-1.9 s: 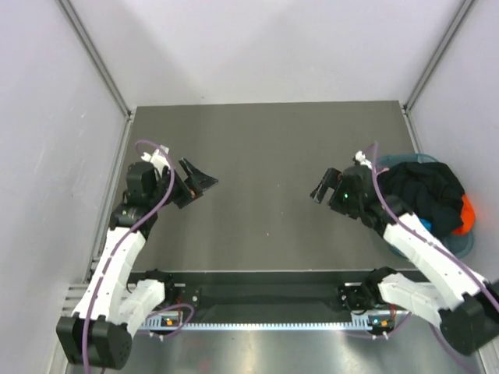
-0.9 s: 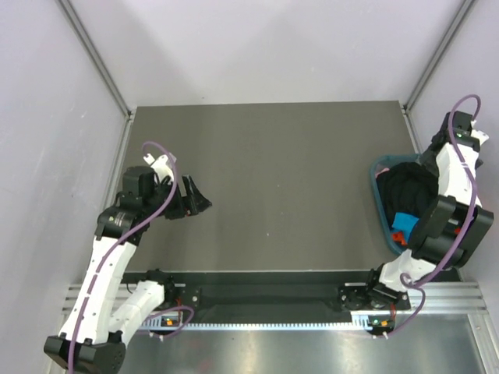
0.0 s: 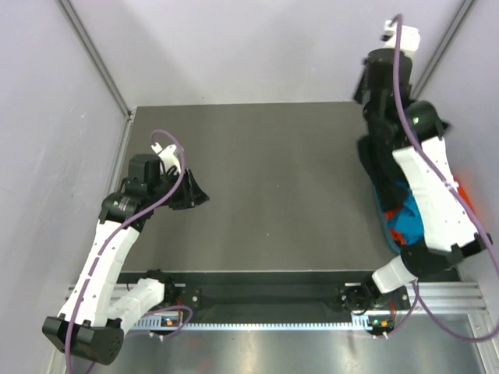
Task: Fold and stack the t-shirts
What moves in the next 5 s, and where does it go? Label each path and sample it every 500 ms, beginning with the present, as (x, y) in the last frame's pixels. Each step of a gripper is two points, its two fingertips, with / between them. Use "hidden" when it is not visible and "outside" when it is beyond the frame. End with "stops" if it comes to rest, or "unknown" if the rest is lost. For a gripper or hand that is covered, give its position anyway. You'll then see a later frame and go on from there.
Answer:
black t-shirt: (392, 157) (253, 191) (253, 192) (253, 192) (247, 182) (243, 187) (247, 187) (253, 184) (254, 183) stops
robot's left gripper: (201, 198)/(209, 197) (191, 193)/(212, 190) (207, 194)/(230, 186) (237, 183)/(239, 181) (202, 145)/(202, 145) (190, 120)/(190, 120) (179, 171)/(203, 166) (189, 187)/(213, 184) (199, 200)/(217, 196) (204, 198)/(212, 196) (201, 179)/(201, 179)
robot's right gripper: (370, 82)/(370, 82) (288, 145)/(318, 141) (304, 179)/(326, 179) (294, 176)/(300, 178) (321, 183)/(322, 183) (324, 204)/(324, 204) (323, 201)/(323, 201) (303, 130)/(304, 131) (309, 154)/(310, 154) (310, 156)/(311, 156) (320, 156)/(320, 156)

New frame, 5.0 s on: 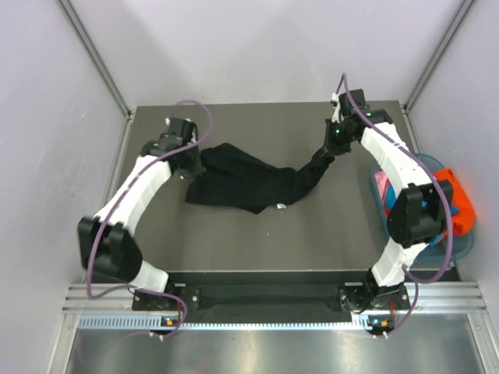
black t-shirt: (253, 179) (264, 148) (281, 172) (263, 190) (257, 192) (257, 192) (261, 181) (265, 174) (266, 173) (263, 174) (260, 175)
robot's left gripper: (199, 173)/(199, 173) (144, 121)/(144, 121) (171, 122)/(171, 122) (154, 156)/(174, 148) (179, 190)/(202, 181) (192, 217)/(213, 209) (207, 196)/(207, 196) (201, 187)/(209, 185) (194, 213)/(204, 210) (201, 209)/(201, 209) (178, 197)/(178, 197)
robot's right gripper: (322, 155)/(323, 155) (395, 106)/(395, 106) (365, 50)/(365, 50) (292, 112)/(306, 116) (294, 204)/(310, 201) (294, 240)/(306, 237) (307, 220)/(307, 220) (315, 185)/(326, 183) (320, 221)/(331, 221) (320, 220)/(332, 220) (315, 232)/(324, 232)

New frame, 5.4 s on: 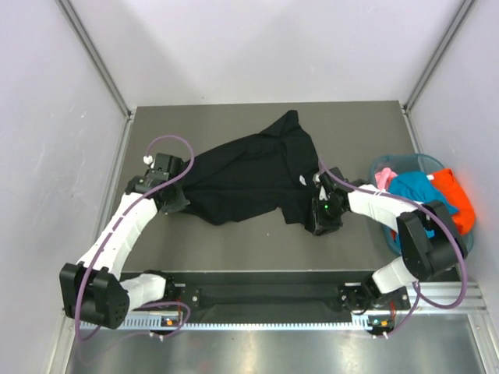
black t-shirt: (257, 175) (255, 172) (243, 142) (268, 148) (283, 196) (260, 208) (252, 191) (250, 197) (249, 204) stops
robot's left gripper: (180, 208)/(180, 208) (176, 201)/(176, 201) (120, 120)/(120, 120) (80, 101)/(80, 101) (70, 99)/(70, 99) (157, 140)/(157, 140) (165, 138)/(165, 138) (162, 149)/(162, 149) (152, 167)/(152, 167) (158, 188)/(158, 188) (158, 189)/(158, 189)
robot's right gripper: (314, 233)/(319, 233) (320, 222)/(320, 222) (371, 96)/(371, 96) (461, 79)/(462, 79) (482, 58)/(483, 58) (310, 109)/(310, 109) (300, 95)/(300, 95) (305, 129)/(305, 129) (319, 158)/(319, 158) (321, 183)/(321, 183) (322, 183)/(322, 183)

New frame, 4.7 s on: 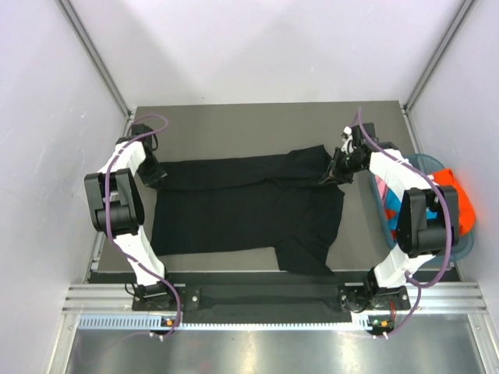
robot's left gripper: (158, 188)/(158, 188) (157, 188)/(157, 188) (156, 185)/(156, 185) (151, 168)/(159, 162) (168, 164)/(173, 159) (173, 168)/(177, 164) (172, 168)/(175, 165) (170, 168)/(178, 161) (194, 163)/(204, 158) (188, 178)/(198, 173) (187, 182)/(197, 177)
robot's right gripper: (322, 183)/(322, 183) (322, 183)/(322, 183) (322, 181)/(322, 182) (318, 150)/(328, 153) (321, 143)/(327, 146) (318, 144)/(322, 146) (333, 152)/(333, 152) (331, 137)/(335, 139) (317, 144)/(323, 144) (285, 188)/(290, 186) (279, 180)/(285, 178)

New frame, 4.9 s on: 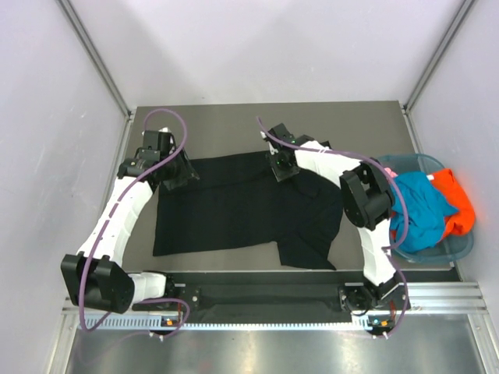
robot's left gripper: (187, 182)/(197, 177) (187, 182)/(197, 177) (187, 183)/(198, 177) (187, 183)/(198, 178) (188, 185)/(199, 180) (176, 177)/(184, 170) (172, 173)/(178, 167) (170, 171)/(176, 164) (166, 170)/(174, 164) (167, 165)/(174, 159) (157, 171)/(170, 161)
robot's right gripper: (280, 180)/(285, 178) (281, 182)/(284, 181) (280, 175)/(281, 175) (275, 185)/(276, 185) (281, 176)/(291, 175) (321, 135)/(332, 140) (319, 139)/(321, 140) (328, 143)/(329, 144) (332, 144)/(338, 146) (321, 157)/(327, 158) (324, 152)/(336, 153)

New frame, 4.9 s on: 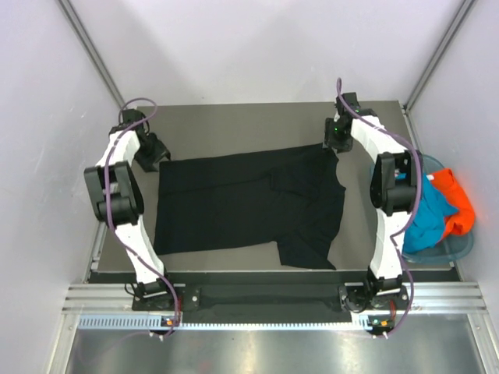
robot's left gripper: (158, 170)/(170, 160) (174, 215)/(186, 206) (175, 223)/(187, 214) (166, 224)/(179, 214) (158, 235)/(168, 223) (157, 257)/(164, 245) (159, 257)/(164, 247) (162, 249)/(162, 249) (163, 249)/(163, 249) (163, 248)/(163, 248) (163, 244)/(163, 244)
robot's right gripper: (324, 151)/(336, 152) (321, 223)/(334, 222) (328, 261)/(339, 263) (325, 264)/(327, 264) (319, 251)/(330, 253) (317, 243)/(328, 244) (316, 244)/(327, 245) (322, 246)/(337, 248) (325, 262)/(338, 268) (325, 266)/(329, 268) (333, 246)/(333, 246)

